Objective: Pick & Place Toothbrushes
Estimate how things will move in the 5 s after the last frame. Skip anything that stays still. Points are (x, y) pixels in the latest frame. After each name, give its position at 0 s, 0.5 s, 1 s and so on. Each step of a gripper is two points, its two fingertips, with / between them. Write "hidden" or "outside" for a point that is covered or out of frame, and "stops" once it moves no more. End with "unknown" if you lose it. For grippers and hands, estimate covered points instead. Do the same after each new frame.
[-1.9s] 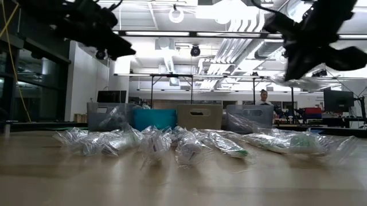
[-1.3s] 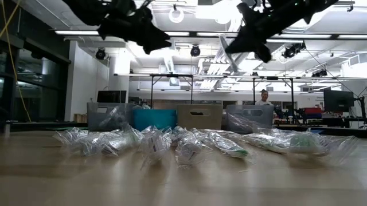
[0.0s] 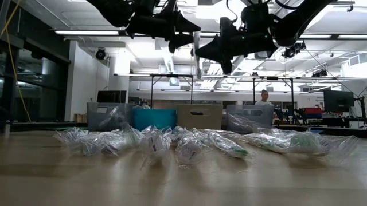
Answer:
plastic-wrapped toothbrush: (197, 54) (196, 52) (196, 52) (188, 59) (177, 67) (168, 79) (162, 92) (162, 101) (162, 105) (161, 108) (161, 110)
robot's left gripper: (198, 40)/(199, 30) (199, 37)/(200, 33) (199, 35)/(199, 34) (199, 36)/(199, 35) (186, 47)/(186, 46) (175, 61)/(175, 60) (167, 78)/(168, 77) (164, 85)/(165, 85) (163, 90)/(164, 88) (159, 94)/(166, 88) (152, 88)/(159, 84)
robot's right gripper: (195, 53)/(196, 53) (194, 49)/(194, 50) (194, 49)/(194, 50) (195, 47)/(195, 52) (203, 46)/(204, 56) (212, 50)/(213, 59) (214, 55)/(216, 63) (214, 56)/(216, 64) (215, 57)/(216, 65) (216, 60)/(218, 68) (217, 69)/(221, 78)

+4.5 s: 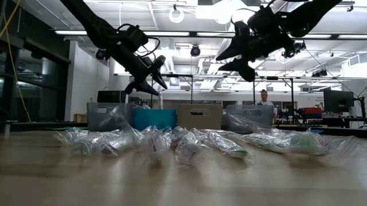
plastic-wrapped toothbrush: (161, 108) (161, 110) (161, 113) stops
plastic-wrapped green toothbrush: (298, 137) (298, 137) (298, 137) (298, 137) (299, 137) (303, 137) (290, 118) (252, 71) (222, 42) (209, 31) (193, 33)
robot's left gripper: (159, 94)/(166, 88) (152, 88)/(159, 84) (144, 66)/(145, 63) (135, 55)/(133, 51) (129, 51)/(126, 46) (129, 51)/(126, 46) (128, 52)/(124, 47) (139, 53)/(135, 47) (176, 33)/(174, 24) (198, 34)/(198, 22) (198, 36)/(200, 24)
robot's right gripper: (216, 60)/(218, 68) (217, 69)/(221, 78) (238, 89)/(249, 97) (259, 103)/(273, 109) (269, 130)/(284, 134) (276, 136)/(282, 138) (263, 117)/(264, 117) (232, 57)/(232, 58) (211, 23)/(212, 23) (204, 12)/(204, 12) (189, 11)/(189, 11)

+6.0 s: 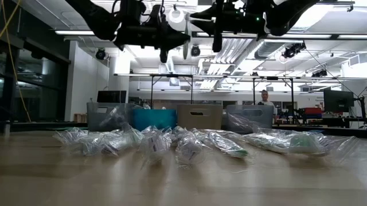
plastic-wrapped green toothbrush: (187, 36) (175, 42) (155, 49) (150, 59) (148, 82) (152, 102) (154, 106) stops
robot's left gripper: (189, 40)/(189, 39) (178, 44)/(178, 43) (158, 52)/(158, 51) (152, 65)/(151, 65) (150, 84)/(149, 85) (156, 102)/(154, 103) (162, 103)/(157, 106) (162, 101)/(154, 106) (156, 98)/(149, 103) (158, 93)/(153, 95) (163, 94)/(163, 94)
robot's right gripper: (190, 15)/(190, 19) (197, 17)/(196, 32) (196, 16)/(194, 30) (195, 15)/(193, 30) (195, 16)/(194, 30) (203, 7)/(202, 22) (210, 6)/(209, 21) (210, 7)/(209, 22) (210, 11)/(210, 26) (212, 14)/(212, 29) (212, 16)/(212, 30)

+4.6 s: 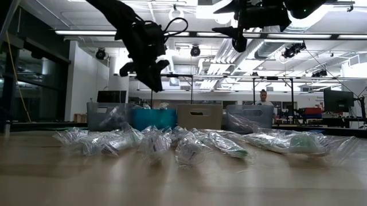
robot's left gripper: (160, 90)/(157, 91) (164, 98)/(164, 98) (160, 107)/(160, 107) (162, 96)/(162, 96) (163, 104)/(163, 104) (162, 102)/(162, 102) (161, 102)/(161, 102) (158, 103)/(157, 103) (165, 108)/(156, 112) (167, 110)/(163, 112) (163, 106)/(163, 106)
robot's right gripper: (212, 14)/(212, 29) (212, 16)/(212, 30) (212, 16)/(212, 30) (213, 18)/(213, 33) (213, 19)/(213, 33) (213, 19)/(213, 33) (214, 18)/(213, 33) (214, 19)/(213, 34) stops

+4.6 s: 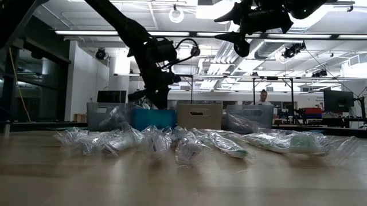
plastic-wrapped green and white toothbrush: (283, 142) (283, 142) (283, 142) (283, 142) (283, 142) (283, 142) (283, 142) (283, 142) (283, 142) (279, 142) (274, 141)
robot's left gripper: (166, 111)/(164, 112) (164, 103)/(164, 103) (160, 99)/(160, 99) (160, 106)/(160, 106) (163, 104)/(155, 107) (167, 85)/(163, 87) (165, 69)/(162, 70) (154, 68)/(152, 69) (134, 56)/(131, 56) (124, 52)/(122, 53) (122, 54)/(119, 54)
robot's right gripper: (214, 22)/(214, 36) (214, 22)/(214, 36) (214, 22)/(214, 36) (214, 22)/(214, 36) (215, 21)/(215, 36) (218, 32)/(220, 47) (233, 64)/(243, 76) (245, 73)/(261, 82) (255, 103)/(277, 109) (261, 136)/(285, 139) (265, 137)/(280, 139)

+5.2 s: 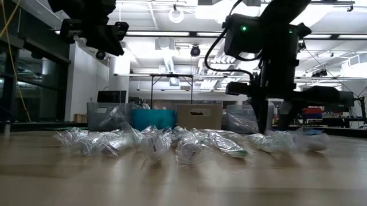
plastic-wrapped toothbrush: (309, 141) (308, 141) (307, 141) (320, 144) (333, 148) (333, 148) (334, 147) (338, 146) (299, 107) (269, 79) (252, 67)
robot's left gripper: (122, 54)/(119, 54) (121, 55)/(118, 55) (120, 55)/(117, 55) (118, 56)/(115, 57) (118, 56)/(115, 57) (118, 56)/(114, 57) (116, 58)/(112, 58) (116, 58)/(112, 58) (117, 57)/(114, 57) (130, 56)/(127, 57) (163, 56)/(161, 54)
robot's right gripper: (263, 137)/(276, 139) (252, 135)/(273, 138) (261, 136)/(278, 137) (282, 139)/(297, 139) (286, 141)/(304, 141) (282, 141)/(314, 143) (303, 144)/(343, 146) (314, 144)/(323, 145) (292, 113)/(294, 113) (255, 73)/(256, 73) (247, 65)/(248, 66)

